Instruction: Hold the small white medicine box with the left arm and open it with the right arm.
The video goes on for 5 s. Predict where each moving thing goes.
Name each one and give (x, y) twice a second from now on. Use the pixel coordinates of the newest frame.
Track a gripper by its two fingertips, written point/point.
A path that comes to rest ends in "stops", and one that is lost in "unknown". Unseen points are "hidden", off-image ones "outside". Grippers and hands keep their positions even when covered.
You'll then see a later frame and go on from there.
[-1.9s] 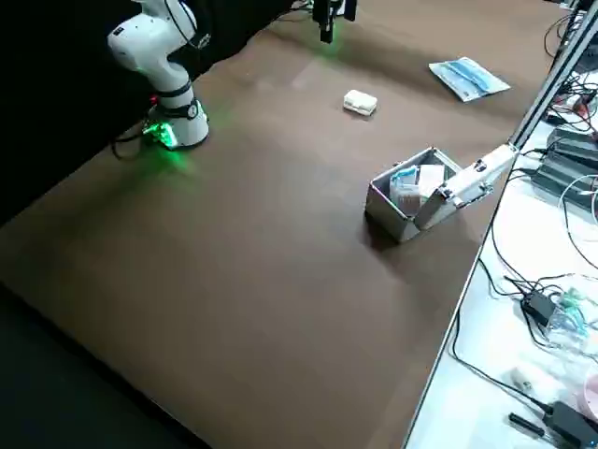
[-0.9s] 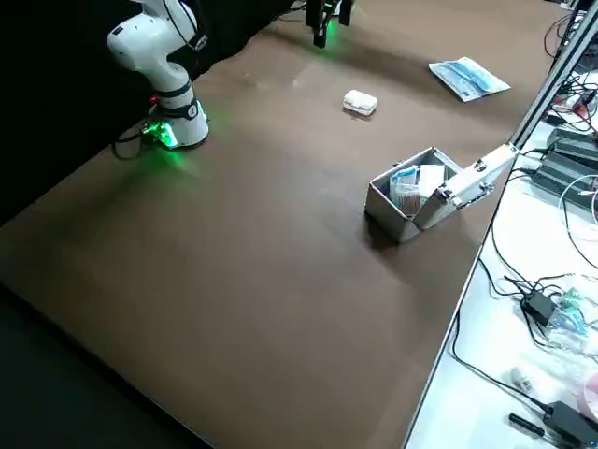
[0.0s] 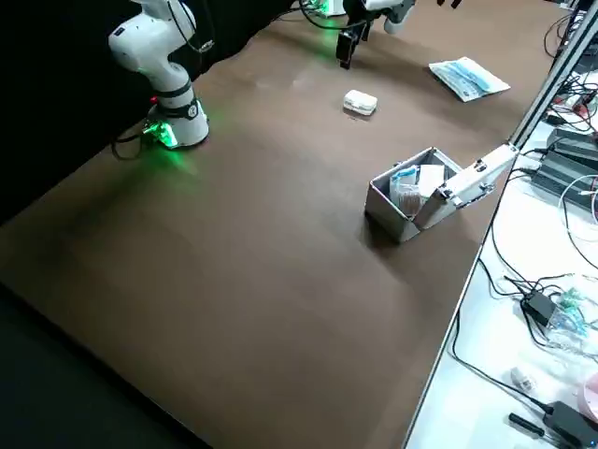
left gripper: (345, 67)/(364, 40) (354, 87)/(371, 62) (355, 90)/(364, 77) (352, 93)/(357, 87) (347, 96)/(350, 93) (344, 102)/(347, 100) (343, 109)/(346, 107) (342, 113)/(345, 110) stops
right gripper: (454, 7)/(439, 5) (451, 20)/(437, 7) (449, 42)/(435, 22) (443, 56)/(426, 36) (433, 64)/(413, 49) (417, 77)/(398, 62) (399, 91)/(383, 74) (388, 100)/(374, 83) (382, 106)/(367, 89) (376, 112)/(362, 94) (374, 113)/(360, 95)

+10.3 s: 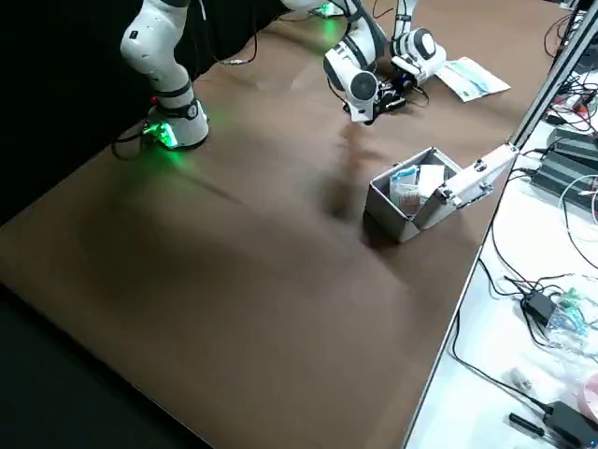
left gripper: (348, 109)/(350, 107) (349, 105)/(352, 103) (351, 101)/(354, 99) (352, 97)/(355, 95) stops
right gripper: (369, 110)/(361, 97) (372, 112)/(361, 96) (374, 114)/(362, 95) (378, 115)/(364, 94) (386, 114)/(369, 94) (403, 102)/(385, 84) (419, 87)/(401, 71) (446, 57)/(426, 45) (472, 29)/(449, 21) outside outside

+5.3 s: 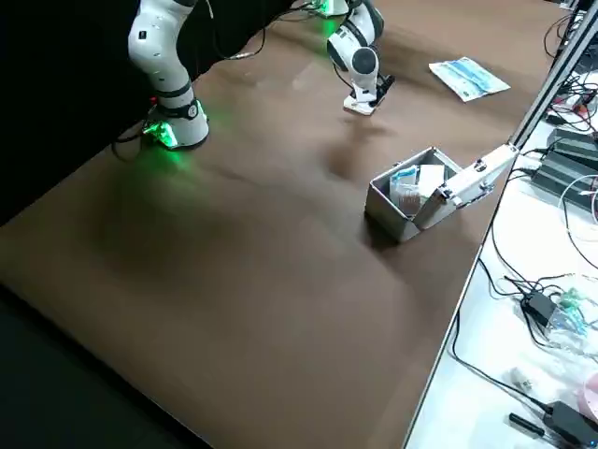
left gripper: (355, 95)/(358, 94) (361, 89)/(364, 87) (366, 83)/(369, 81) (366, 87)/(369, 85) (364, 93)/(367, 91) (359, 83)/(362, 80) (353, 74)/(357, 69) (344, 46)/(361, 24) (337, 40)/(357, 17) (330, 36)/(352, 14) (323, 32)/(347, 10)

